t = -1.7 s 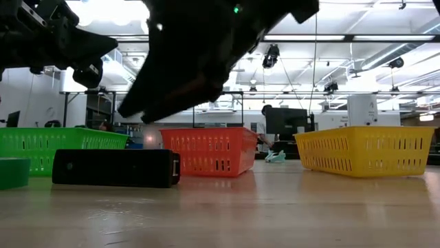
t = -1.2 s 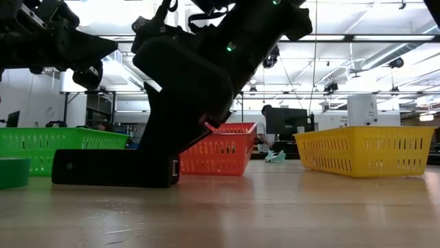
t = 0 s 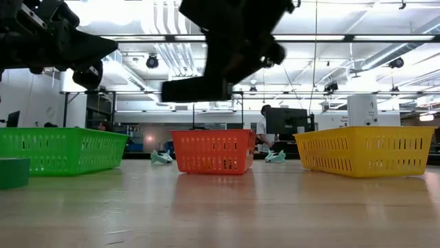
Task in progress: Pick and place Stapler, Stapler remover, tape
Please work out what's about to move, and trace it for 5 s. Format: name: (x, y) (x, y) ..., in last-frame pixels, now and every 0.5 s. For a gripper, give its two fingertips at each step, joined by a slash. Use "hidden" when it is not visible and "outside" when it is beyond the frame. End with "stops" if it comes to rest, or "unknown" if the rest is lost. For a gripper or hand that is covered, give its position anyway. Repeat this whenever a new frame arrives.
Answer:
black stapler: (197, 90) (212, 106) (216, 120) (219, 149) (220, 156) stops
robot's left gripper: (115, 47)/(114, 45) (115, 48)/(114, 46) (115, 48)/(114, 47) (115, 48)/(114, 46) (115, 48)/(114, 47) (115, 48)/(114, 47) (115, 48)/(114, 47) (115, 48)/(114, 47) (129, 47)/(129, 46) (150, 95)/(152, 94) (159, 111)/(158, 116)
robot's right gripper: (206, 90)/(219, 91) (225, 108)/(241, 109) (220, 118)/(239, 119) (218, 120)/(240, 122) (226, 109)/(234, 109) (225, 87)/(225, 87) (243, 74)/(243, 74) (256, 39)/(256, 39) (301, 36)/(301, 37) (319, 3)/(319, 3) (327, 10)/(327, 10)

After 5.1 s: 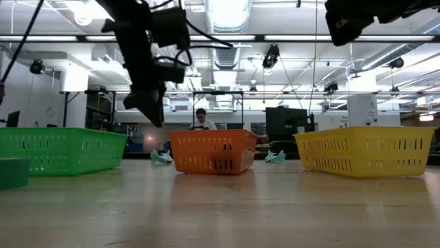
green plastic basket: (61, 152) (61, 152) (61, 152) (61, 152) (63, 150) (69, 143) (67, 144) (58, 151) (58, 151) (56, 151) (67, 151)
mint green staple remover: (161, 158) (161, 158) (161, 158) (161, 158) (161, 158) (160, 158) (155, 151) (134, 118) (76, 114) hidden hidden
robot's left gripper: (160, 118)/(158, 123) (157, 137)/(153, 141) (155, 143)/(152, 148) (157, 144)/(154, 149) (157, 148)/(153, 152) (154, 150)/(152, 152) (152, 147)/(152, 147) (127, 111)/(127, 112) (69, 102)/(69, 102) (64, 135)/(62, 136) (99, 139)/(95, 142)
robot's right gripper: (326, 6)/(326, 6) outside (321, 12)/(321, 12) (342, 62)/(342, 62) (350, 89)/(350, 89) (353, 95)/(353, 95) stops

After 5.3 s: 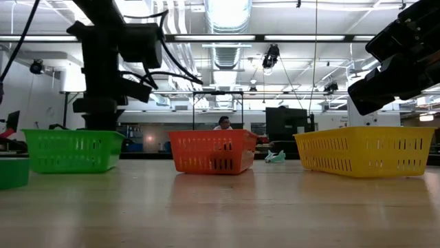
green plastic basket: (73, 151) (80, 151) (83, 151) stops
robot's left gripper: (111, 143)/(108, 146) (133, 129)/(129, 131) (176, 101)/(180, 101) (175, 116)/(181, 112) (175, 135)/(182, 131) (180, 144)/(186, 141) (185, 143)/(185, 142) (190, 134)/(190, 134) (185, 132)/(189, 129) (186, 139)/(195, 133) (189, 144)/(196, 139)

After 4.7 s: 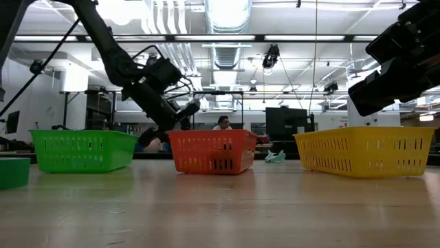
black staple remover: hidden hidden hidden hidden (195, 117) (133, 97) (101, 122) hidden hidden hidden hidden
robot's left gripper: (186, 144)/(194, 139) (190, 146)/(196, 142) (193, 144)/(195, 142) (199, 140)/(199, 140) (190, 107)/(190, 107) (128, 84)/(128, 84) (96, 108)/(96, 107) (87, 127)/(87, 127) (87, 128)/(90, 126) (150, 94)/(157, 88) (189, 30)/(190, 16)
robot's right gripper: (352, 98)/(352, 98) (352, 98)/(352, 98) (352, 98)/(352, 98) (353, 99)/(353, 99) (353, 101)/(353, 101) (354, 101)/(353, 101) (353, 101)/(353, 101) (353, 101)/(353, 101) (353, 101)/(353, 101) (337, 79)/(337, 79) (314, 77)/(314, 77)

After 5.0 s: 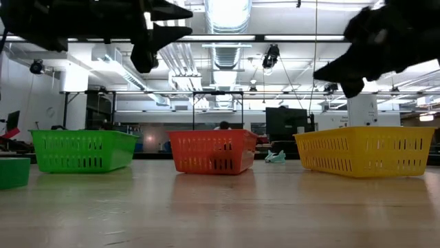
mint green staple remover: (275, 157) (275, 157) (275, 157) (275, 157) (275, 157) (276, 157) (277, 157) (276, 156) (254, 118) (232, 81) (226, 80)
robot's left gripper: (189, 30)/(190, 16) (190, 26)/(188, 10) (190, 24)/(187, 8) (190, 22)/(187, 7) (190, 22)/(187, 6) (190, 22)/(187, 6) (190, 22)/(187, 6) (190, 22)/(187, 7) (187, 48)/(189, 38) (186, 53)/(189, 44) (202, 59)/(207, 52)
robot's right gripper: (314, 77)/(314, 77) (284, 119)/(284, 119) (282, 140)/(282, 136) (283, 147)/(280, 140) (284, 156)/(281, 149) (287, 158)/(283, 153) (285, 156)/(283, 154) (282, 154)/(282, 154) (268, 127)/(268, 127) (244, 80)/(244, 80) (224, 75)/(224, 75)

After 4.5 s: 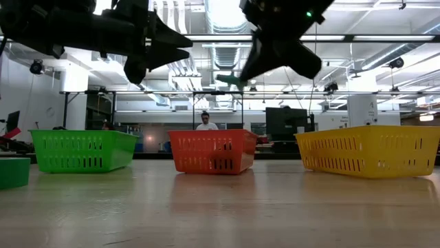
mint green staple remover: (232, 81) (226, 80) (219, 79) (214, 78) (213, 78) (207, 81) (201, 84) (177, 93) (125, 112) (84, 126) hidden
robot's left gripper: (186, 53)/(189, 44) (202, 59)/(207, 52) (213, 65)/(219, 59) (206, 72)/(213, 67) (208, 71)/(213, 67) (212, 69)/(212, 68) (208, 74)/(208, 74) (174, 85)/(174, 85) (120, 107)/(120, 107) (98, 120)/(100, 119) (94, 77)/(88, 65)
robot's right gripper: (244, 80)/(244, 80) (224, 75)/(224, 75) (223, 77)/(223, 77) (223, 77)/(223, 77) (223, 75)/(223, 75) (221, 73)/(221, 73) (221, 75)/(221, 73) (231, 85)/(230, 78) (244, 103)/(243, 95) (247, 107)/(245, 99) (261, 125)/(259, 118)

